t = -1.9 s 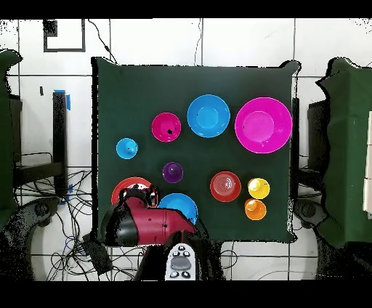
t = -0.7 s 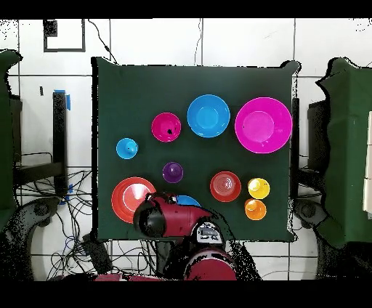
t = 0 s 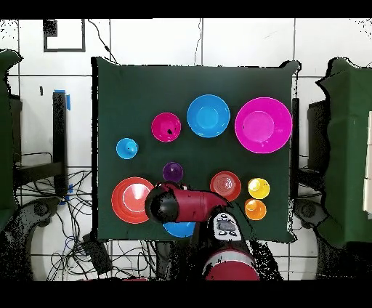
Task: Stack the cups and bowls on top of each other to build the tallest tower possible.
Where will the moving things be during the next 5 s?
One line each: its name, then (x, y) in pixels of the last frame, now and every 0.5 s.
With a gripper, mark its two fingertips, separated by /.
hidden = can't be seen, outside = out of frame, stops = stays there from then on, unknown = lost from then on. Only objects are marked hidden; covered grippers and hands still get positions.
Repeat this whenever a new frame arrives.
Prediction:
gripper: (170, 184)/(181, 185) (167, 177)/(178, 178) (164, 175)/(176, 175) (164, 178)/(175, 178) (164, 180)/(176, 180) (165, 180)/(177, 180) (170, 171)/(182, 172) (178, 170)/(189, 171) (178, 179)/(189, 179) (170, 182)/(181, 182) (169, 180)/(179, 181)

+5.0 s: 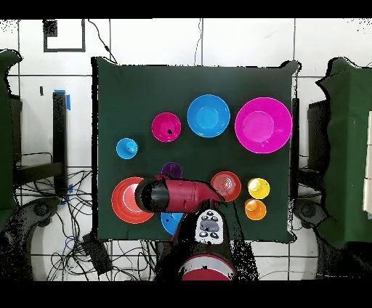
purple cup: (171, 172) (171, 172) (172, 172) (173, 172) (173, 173) (174, 174) (175, 174) (175, 174) (173, 169) (181, 164) (183, 169)
gripper: (169, 180)/(179, 181) (169, 179)/(180, 180) (170, 174)/(181, 175) (173, 170)/(184, 171) (176, 174)/(187, 176) (177, 183)/(188, 185) (175, 184)/(185, 187) (182, 176)/(184, 176) (183, 166)/(183, 166) (195, 162)/(195, 162) (199, 171)/(199, 171)

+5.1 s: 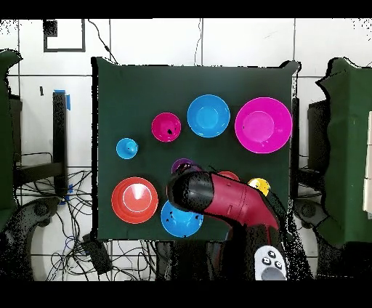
purple cup: (184, 170) (179, 184) (181, 200) (191, 212) (198, 217) (203, 230) (208, 235) (213, 230) (221, 217) stops
gripper: (199, 171)/(199, 171) (195, 186)/(195, 186) (197, 203)/(197, 203) (203, 212)/(203, 212) (209, 216)/(209, 216) (214, 230)/(214, 230) (220, 236)/(220, 236) (225, 231)/(225, 231) (232, 218)/(232, 218) stops

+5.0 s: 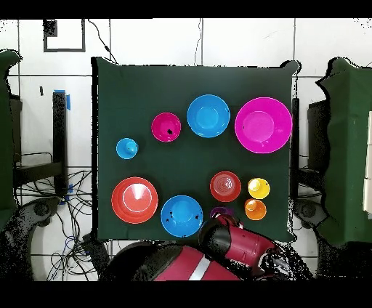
purple cup: (221, 217) (222, 214) (221, 212) (216, 214) (212, 222) (222, 209) (225, 192) (219, 192) (215, 190) (216, 186) (216, 185)
gripper: (232, 218)/(232, 218) (233, 213)/(233, 213) (233, 210)/(233, 210) (229, 216)/(229, 216) (230, 227)/(230, 227) (240, 204)/(240, 204) (239, 190)/(239, 190) (232, 192)/(232, 192) (227, 191)/(227, 191) (227, 186)/(227, 186) (227, 187)/(227, 187)

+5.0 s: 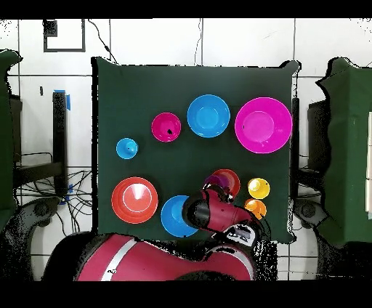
purple cup: (216, 185) (219, 184) (221, 184) (221, 183) (225, 184) (218, 181) (199, 184) (190, 187) (187, 188) (189, 189) (209, 180)
small red bowl: (224, 184) (226, 184) (226, 184) (226, 184) (225, 183) (220, 180) (207, 178) (204, 178) (196, 183) (195, 183) (206, 180)
gripper: (227, 187)/(227, 187) (230, 185)/(230, 185) (230, 182)/(230, 182) (222, 177)/(232, 180) (224, 175)/(234, 177) (214, 171)/(224, 174) (196, 177)/(206, 178) (190, 184)/(201, 184) (184, 182)/(194, 181) (193, 185)/(204, 184) (217, 182)/(228, 182)

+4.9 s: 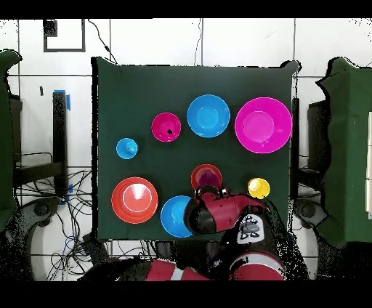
gripper: (205, 185)/(216, 185) (228, 178)/(239, 179) (225, 174)/(236, 175) (228, 176)/(240, 180) (243, 171)/(255, 176) (224, 165)/(237, 168) (193, 168)/(206, 171) (175, 167)/(187, 171) (175, 166)/(186, 171) (174, 165)/(185, 170) (173, 157)/(184, 162)

